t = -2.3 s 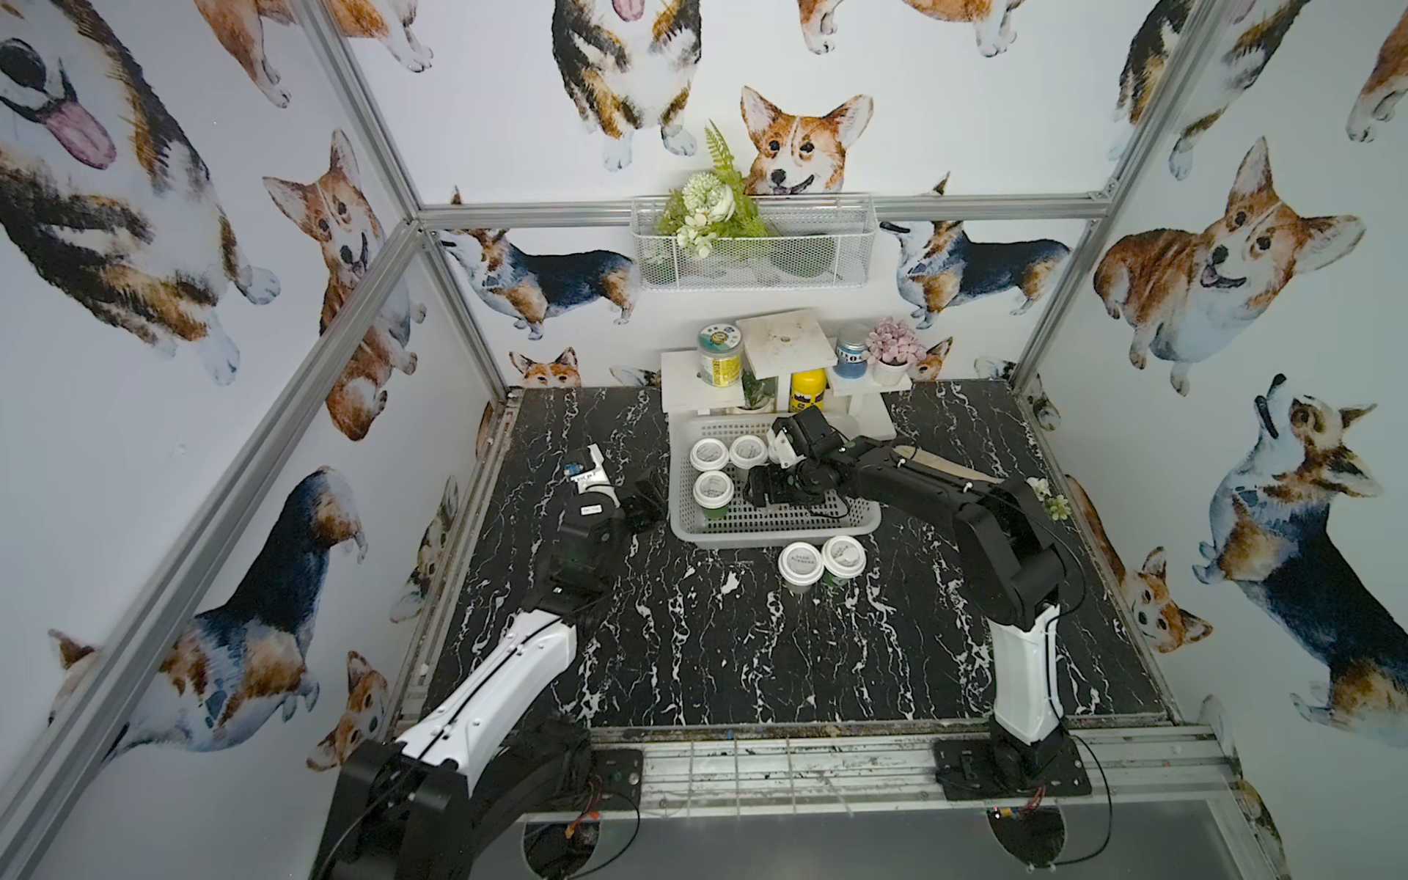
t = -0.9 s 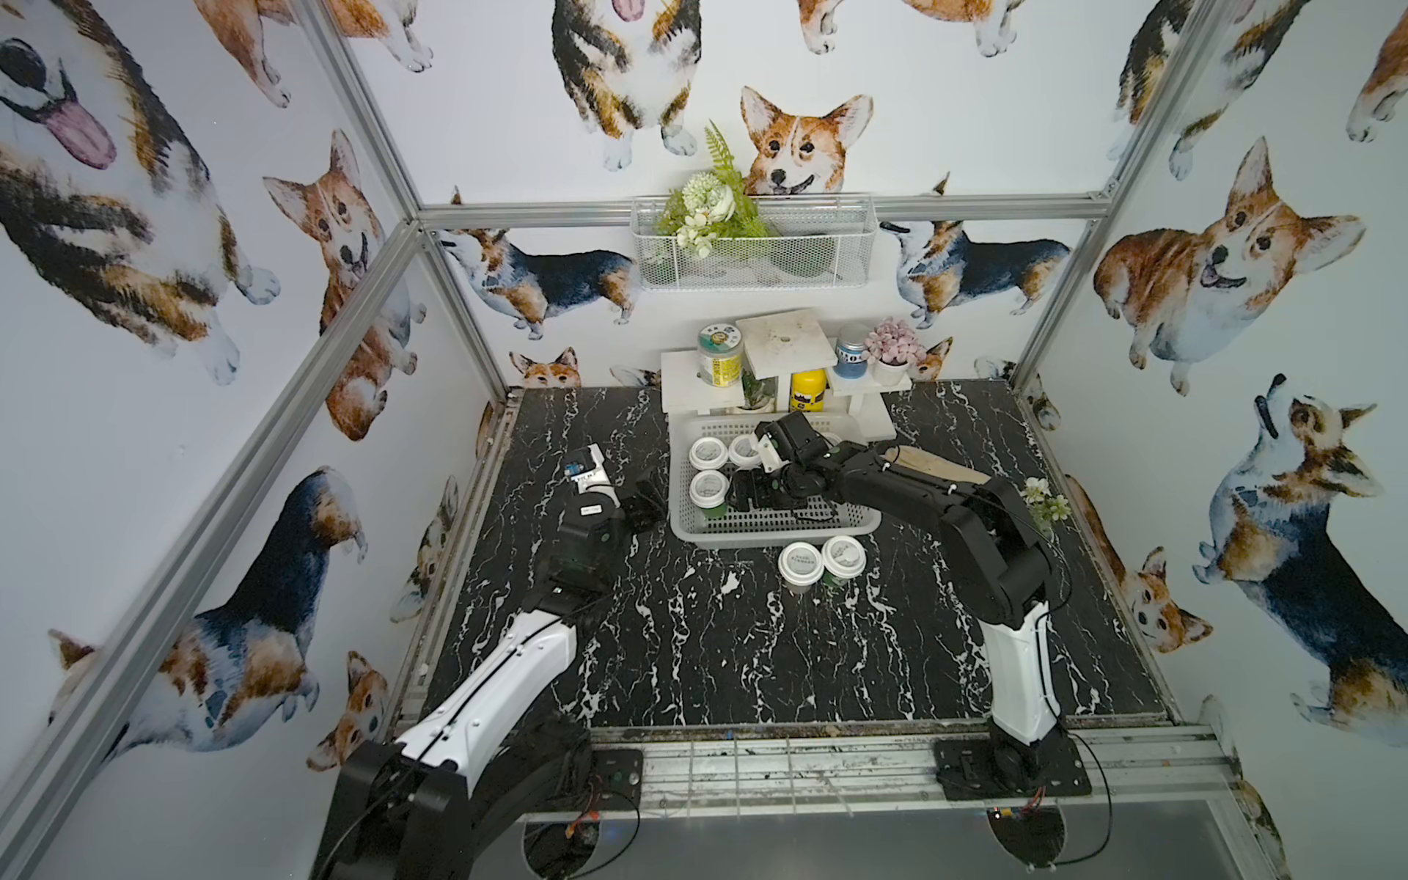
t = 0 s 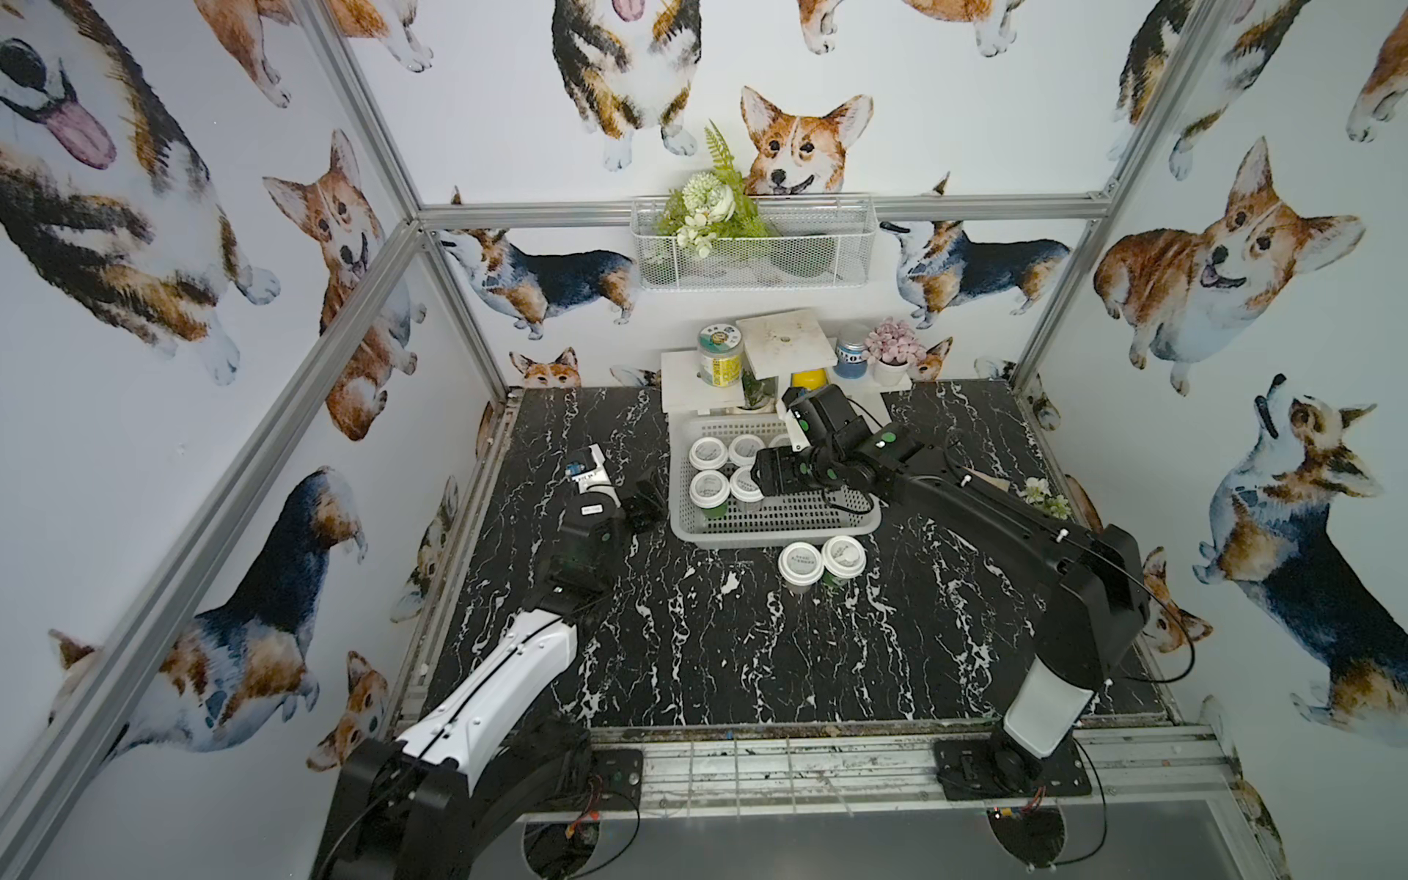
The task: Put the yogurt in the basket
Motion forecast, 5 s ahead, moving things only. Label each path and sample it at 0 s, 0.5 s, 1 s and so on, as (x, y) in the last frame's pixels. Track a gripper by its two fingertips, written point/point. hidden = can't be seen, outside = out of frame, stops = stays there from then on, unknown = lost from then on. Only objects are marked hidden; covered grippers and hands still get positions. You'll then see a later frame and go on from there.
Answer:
white-lidded yogurt cup: (843, 561) (843, 561) (843, 561) (843, 561) (843, 561) (843, 561) (850, 563) (852, 557) (824, 511) (806, 490) (800, 484)
robot's right gripper: (754, 475)/(797, 469) (812, 533)/(855, 524) (846, 562)/(884, 557) (830, 559)/(871, 554) (827, 560)/(866, 555) (827, 558)/(863, 553) (840, 561)/(876, 556) (844, 557)/(880, 552) (815, 502)/(851, 497) (788, 480)/(823, 473) (788, 481)/(822, 473)

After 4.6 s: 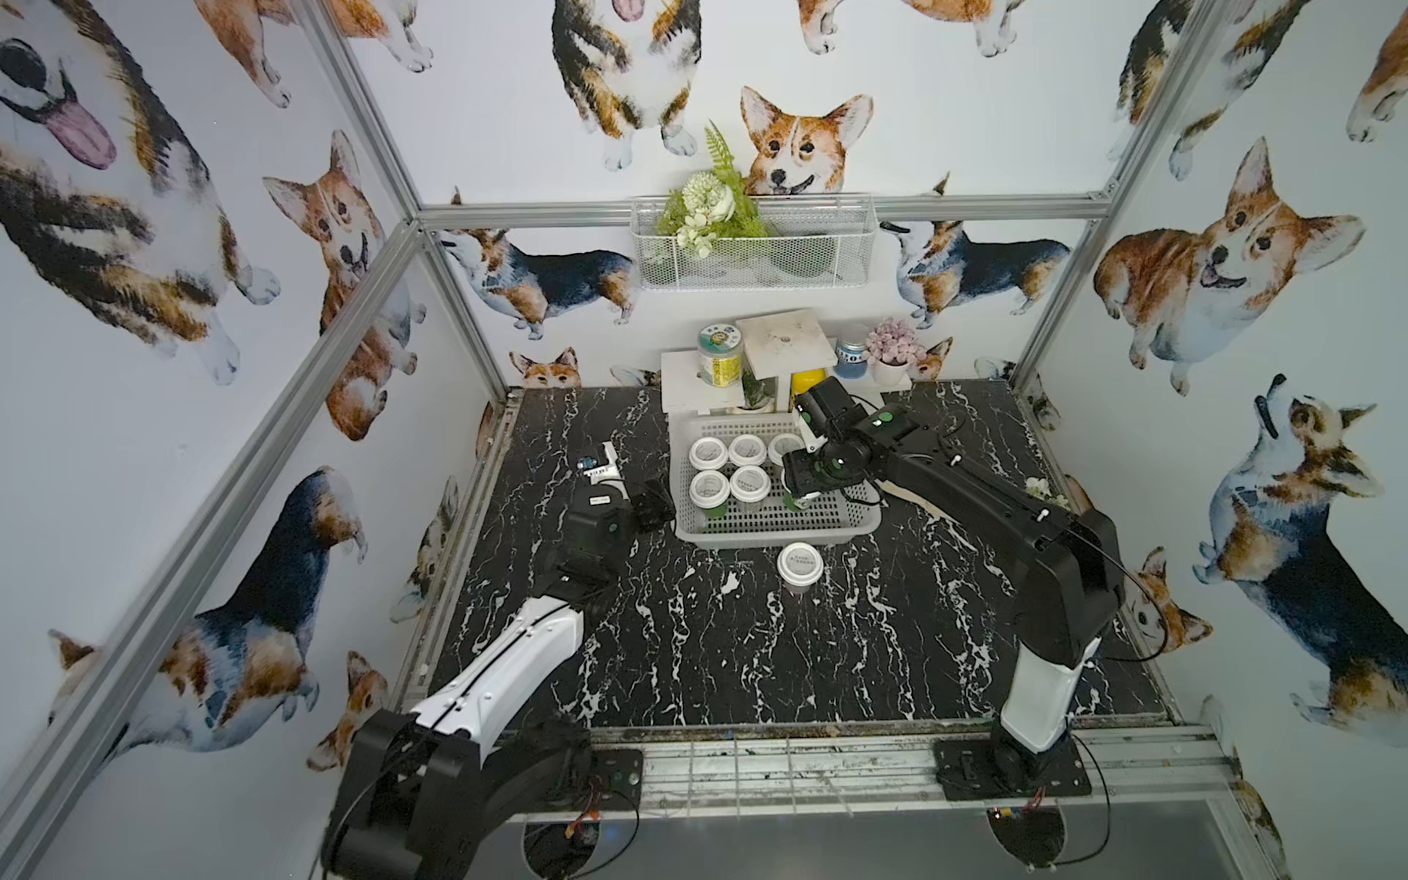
robot's left gripper: (623, 485)/(664, 473) (623, 486)/(664, 474) (624, 486)/(665, 474) (624, 486)/(666, 474) (626, 486)/(667, 474) (625, 485)/(667, 473) (632, 485)/(675, 475) (665, 486)/(709, 484) (706, 447)/(753, 449) (734, 461)/(781, 463) (728, 482)/(776, 483)
robot's right gripper: (788, 481)/(823, 474) (789, 482)/(822, 474) (784, 486)/(816, 477) (780, 487)/(812, 479) (773, 486)/(806, 477) (772, 478)/(816, 466) (810, 500)/(855, 491) (829, 537)/(872, 531) stops

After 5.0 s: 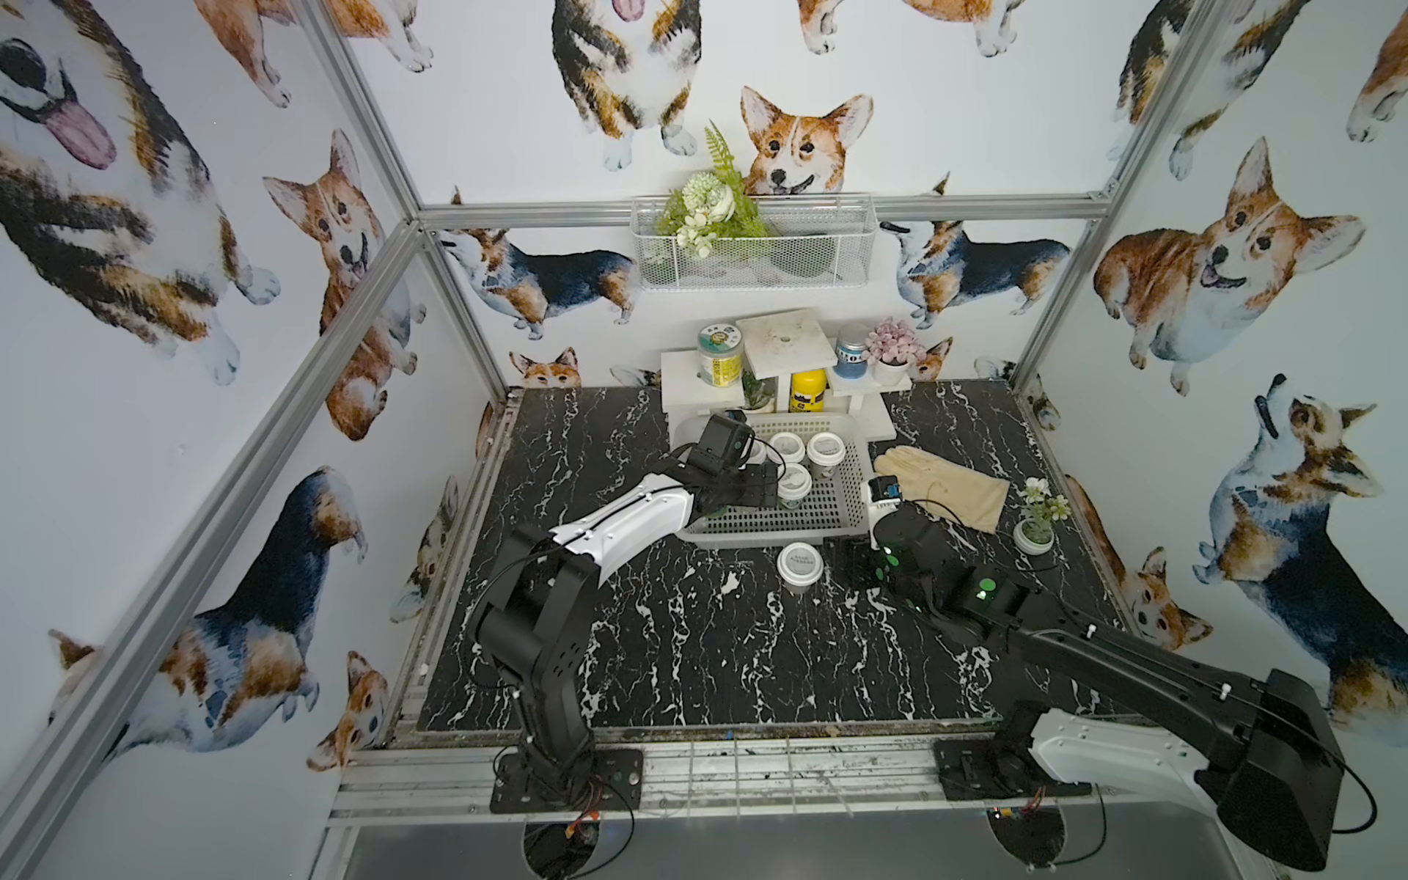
robot's left gripper: (728, 482)/(776, 483) (734, 483)/(782, 485) (738, 483)/(785, 486) (733, 471)/(781, 475) (729, 477)/(777, 483) (733, 478)/(781, 484) (735, 475)/(783, 481) (713, 437)/(768, 444) (681, 503)/(734, 509) (671, 507)/(729, 511) (665, 508)/(723, 511)
robot's right gripper: (825, 542)/(867, 536) (825, 542)/(866, 536) (824, 543)/(865, 537) (824, 543)/(865, 537) (824, 543)/(865, 537) (823, 543)/(864, 537) (823, 543)/(864, 537) (824, 543)/(864, 536) (822, 566)/(863, 557) (801, 588)/(841, 574) (789, 593)/(830, 575)

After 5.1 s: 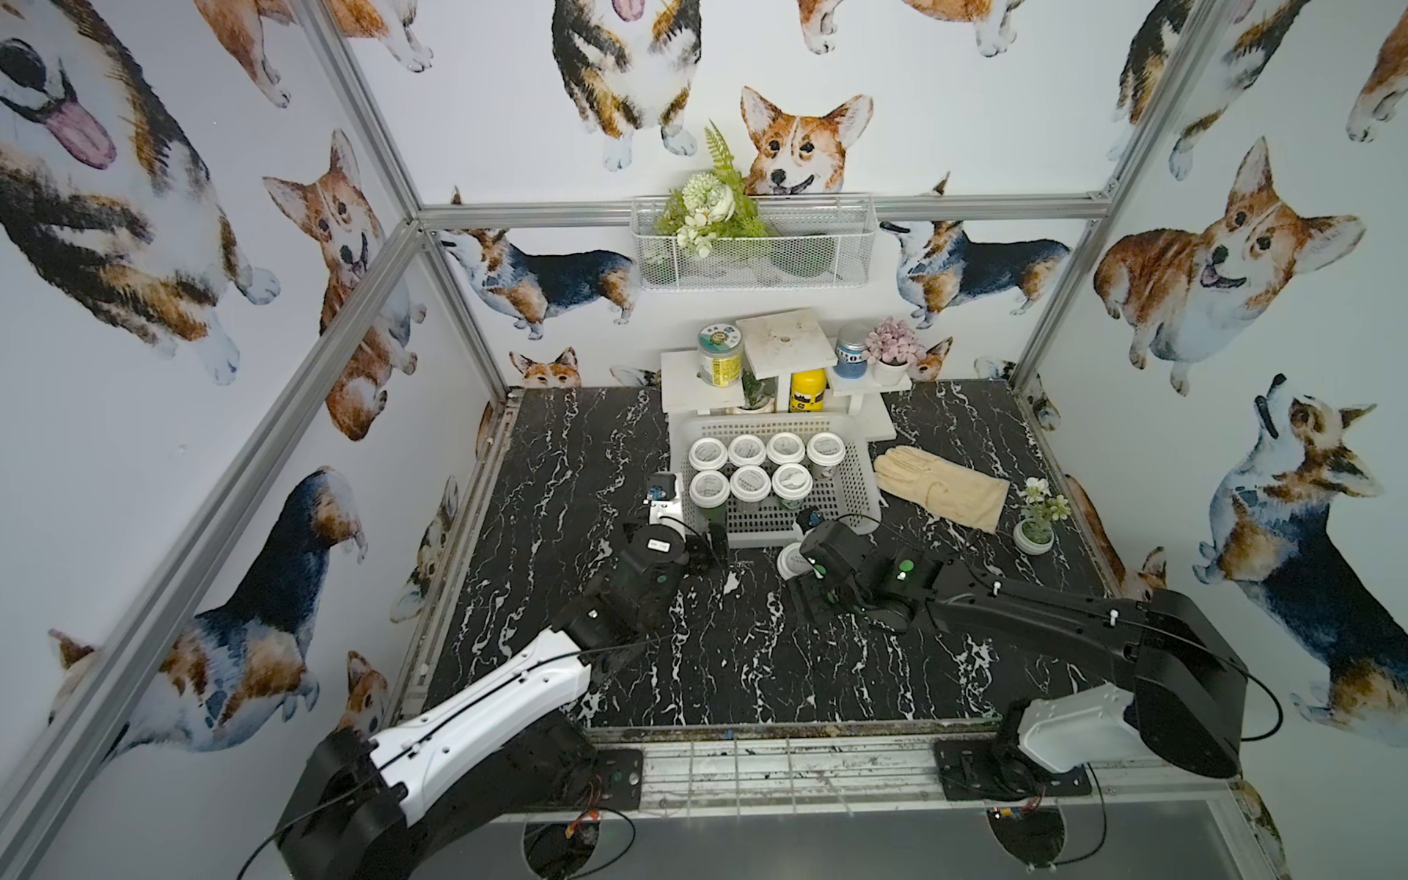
white-lidded yogurt cup: (799, 565) (799, 565) (799, 565) hidden hidden hidden (796, 561) (795, 545) (821, 498) (838, 476) (836, 480)
robot's right gripper: (788, 594)/(828, 576) (785, 573)/(824, 559) (780, 569)/(815, 556) (782, 566)/(813, 554) (781, 568)/(826, 551) (775, 568)/(813, 553) (783, 565)/(817, 551) (777, 540)/(813, 527) (804, 482)/(840, 474) (829, 480)/(863, 471) (822, 480)/(855, 473)

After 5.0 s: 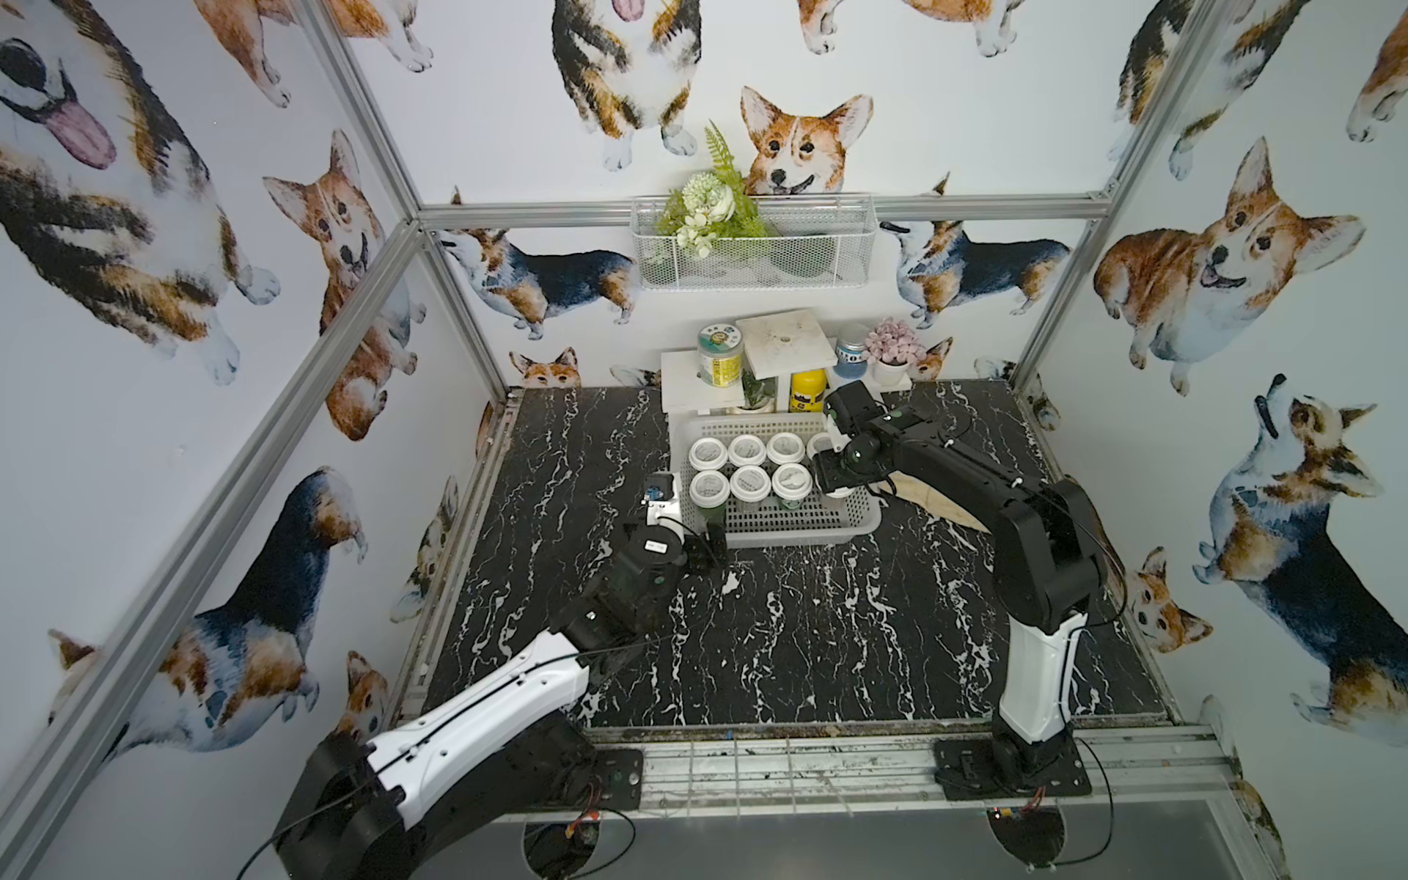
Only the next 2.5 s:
robot's left gripper: (666, 508)/(722, 510) (658, 506)/(716, 506) (583, 495)/(643, 484) (545, 543)/(603, 530) (548, 535)/(603, 523) (558, 510)/(612, 502)
robot's right gripper: (822, 480)/(855, 473) (813, 477)/(860, 467) (866, 454)/(921, 447) (930, 514)/(986, 517) stops

